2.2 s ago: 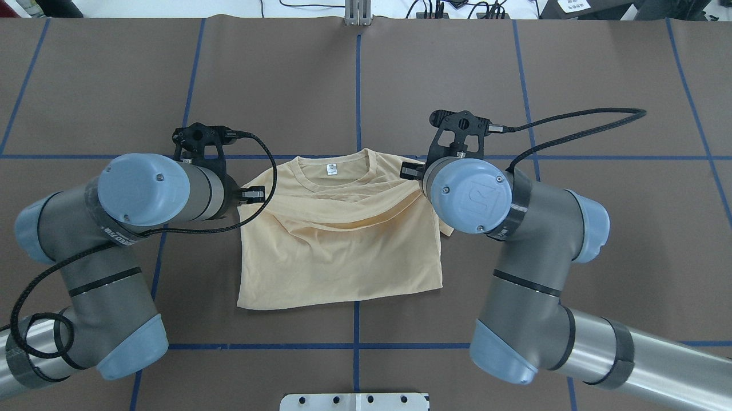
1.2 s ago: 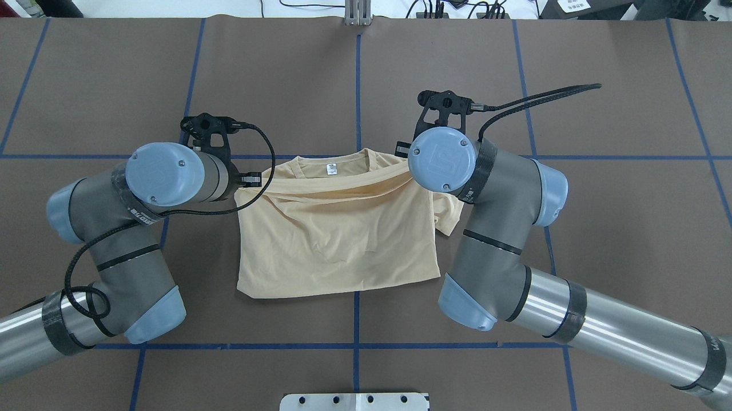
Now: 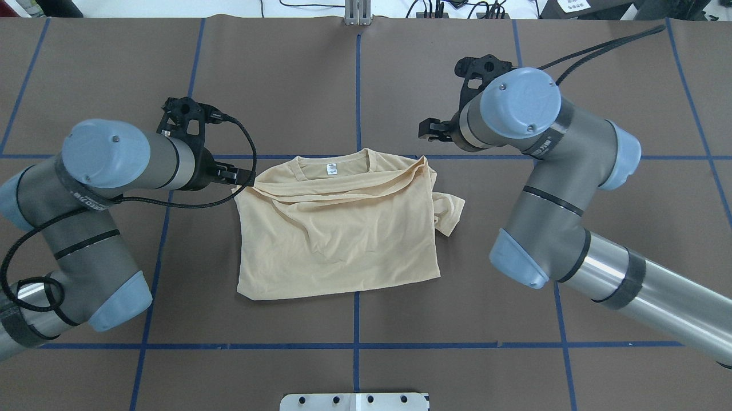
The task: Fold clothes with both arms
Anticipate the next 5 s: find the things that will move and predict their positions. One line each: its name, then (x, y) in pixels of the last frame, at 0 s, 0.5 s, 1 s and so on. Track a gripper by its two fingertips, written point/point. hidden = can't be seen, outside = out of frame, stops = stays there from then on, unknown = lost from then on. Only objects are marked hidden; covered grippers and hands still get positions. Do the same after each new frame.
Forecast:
cream T-shirt: (341, 227) (341, 227) (341, 227) (341, 227) (340, 223) (333, 210) (317, 192) (303, 168) (294, 152) stops
robot's left gripper: (209, 169)/(251, 178) (205, 218)/(242, 227) (235, 275)/(270, 280) (249, 286)/(269, 288) (256, 279)/(258, 279) (228, 216)/(229, 216) (229, 132)/(230, 133) (250, 72)/(251, 72) (236, 58)/(255, 65) (208, 63)/(243, 77) (205, 65)/(239, 79)
robot's right gripper: (431, 137)/(475, 142) (458, 146)/(504, 148) (461, 145)/(506, 148) (460, 145)/(505, 148) (460, 146)/(505, 149) (459, 148)/(504, 151) (459, 148)/(504, 151) (457, 149)/(503, 152) (434, 157)/(479, 161) (367, 152)/(406, 163) (341, 163)/(371, 173)

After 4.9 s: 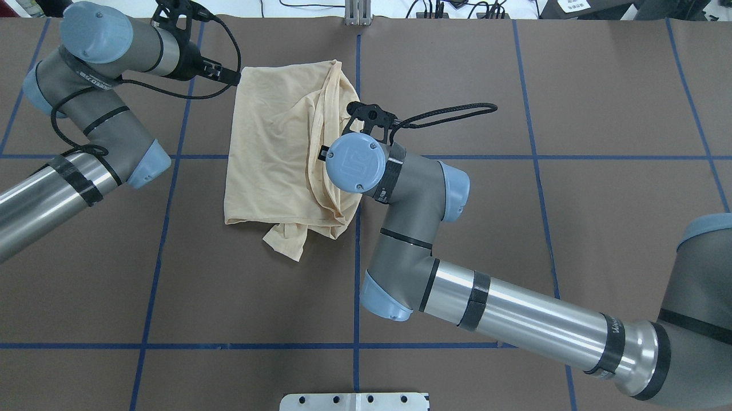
cream T-shirt: (294, 152) (294, 152) (294, 152) (294, 152) (294, 152) (294, 152) (294, 152) (294, 152) (294, 152) (294, 152) (324, 170)
robot's right gripper: (341, 160)/(373, 171) (347, 168)/(372, 176) (351, 170)/(372, 176) (355, 171)/(362, 174) (358, 172)/(358, 172) (352, 165)/(366, 168) (348, 165)/(377, 171) (348, 166)/(374, 171) (351, 170)/(368, 173) (359, 173)/(362, 174) (397, 192)/(397, 192)

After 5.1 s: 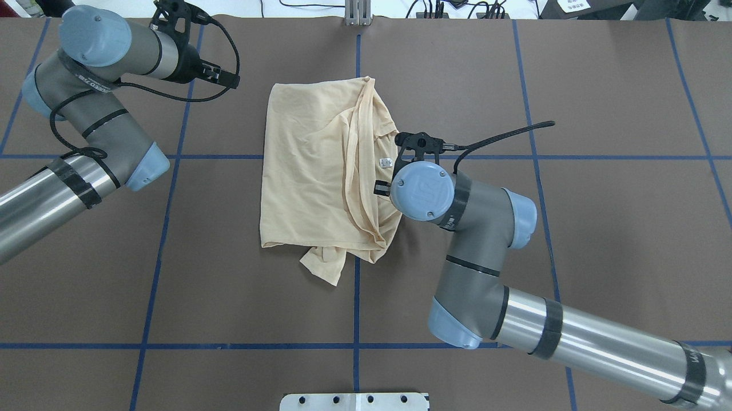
cream T-shirt: (329, 174) (348, 184) stops
robot's left gripper: (204, 67)/(238, 82) (205, 67)/(239, 82) (205, 68)/(240, 82) (204, 69)/(239, 83) (203, 70)/(238, 84) (203, 71)/(238, 85) (205, 72)/(239, 86) (206, 74)/(241, 88) (211, 74)/(246, 86) (237, 127)/(272, 134) (261, 223)/(302, 225)
robot's right gripper: (403, 195)/(404, 195) (422, 209)/(426, 209) (370, 196)/(407, 201) (350, 191)/(383, 195) (366, 195)/(375, 195) (371, 191)/(376, 192) (407, 190)/(409, 190) (428, 193)/(433, 193) (401, 185)/(442, 185) (422, 193)/(468, 195) (428, 197)/(474, 199)

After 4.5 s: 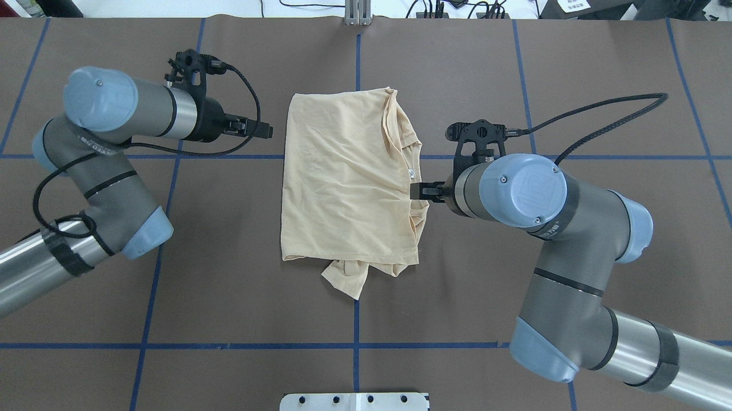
robot's left gripper: (238, 130)/(272, 136) (262, 226)/(303, 228) (272, 267)/(311, 268) (276, 260)/(310, 260) (280, 254)/(306, 250) (280, 255)/(305, 252) (283, 254)/(305, 252) (284, 254)/(304, 252) (293, 253)/(296, 253) stops
robot's right gripper: (423, 193)/(469, 195) (428, 197)/(474, 199) (428, 197)/(474, 200) (427, 199)/(473, 201) (426, 201)/(471, 203) (425, 202)/(471, 204) (425, 203)/(470, 205) (425, 203)/(470, 205) (425, 204)/(470, 206) (417, 215)/(462, 220) (403, 215)/(438, 224)

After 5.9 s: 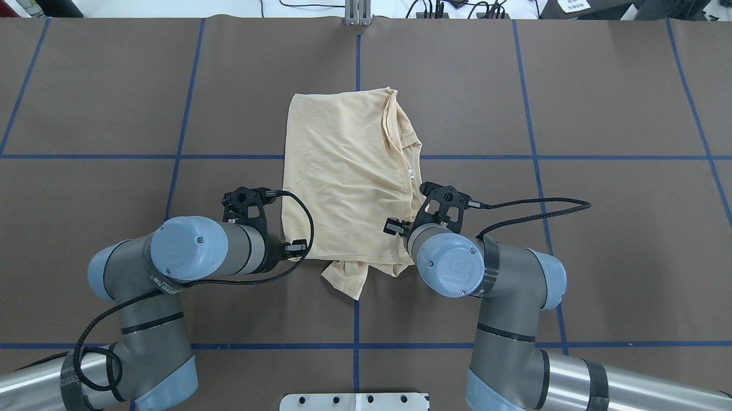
cream T-shirt: (350, 185) (350, 185) (350, 185) (350, 185) (351, 190) (356, 217) (362, 245) (365, 262) (364, 248) (360, 229) (359, 218)
robot's left gripper: (295, 252)/(297, 251) (295, 252)/(297, 252) (296, 252)/(297, 252) (296, 252)/(298, 252) (296, 252)/(298, 252) (302, 250)/(304, 250) (305, 274)/(307, 273) (300, 314)/(302, 314) (301, 284)/(303, 283) (300, 236)/(302, 236) (299, 197)/(301, 197)
robot's right gripper: (402, 226)/(423, 233) (404, 224)/(425, 230) (406, 224)/(421, 228) (406, 223)/(420, 227) (411, 224)/(412, 224) (408, 224)/(408, 224) (408, 262)/(409, 262) (420, 290)/(421, 290) (420, 258)/(421, 258) (416, 221)/(417, 221) (415, 201)/(416, 201)

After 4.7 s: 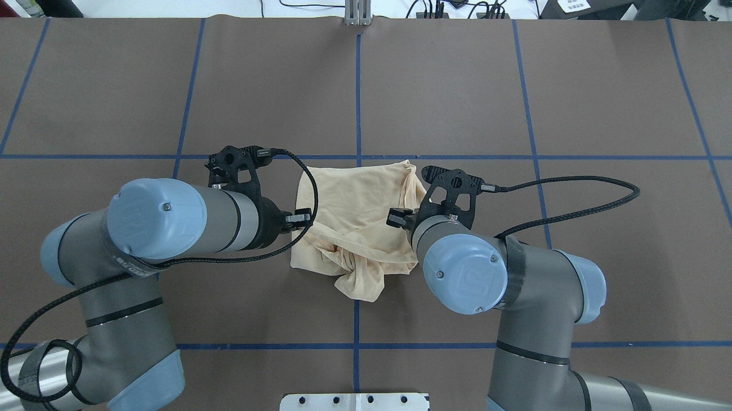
cream T-shirt: (359, 224) (360, 216) (362, 209) (363, 208) (363, 208) (363, 205) (365, 196) (367, 187) stops
robot's left gripper: (299, 223)/(301, 223) (299, 189)/(301, 189) (297, 173)/(299, 173) (283, 161)/(304, 160) (241, 129)/(281, 136) (226, 120)/(265, 130) (225, 120)/(264, 130) (225, 121)/(264, 131) (224, 121)/(263, 131) (223, 122)/(262, 132) (207, 118)/(246, 129)
robot's right gripper: (416, 215)/(417, 215) (415, 196)/(416, 196) (416, 183)/(416, 183) (394, 159)/(418, 166) (356, 166)/(400, 178) (337, 209)/(378, 221) (353, 206)/(367, 210) (383, 154)/(384, 154) (366, 125)/(390, 128) (358, 108)/(399, 111) (384, 106)/(428, 110)

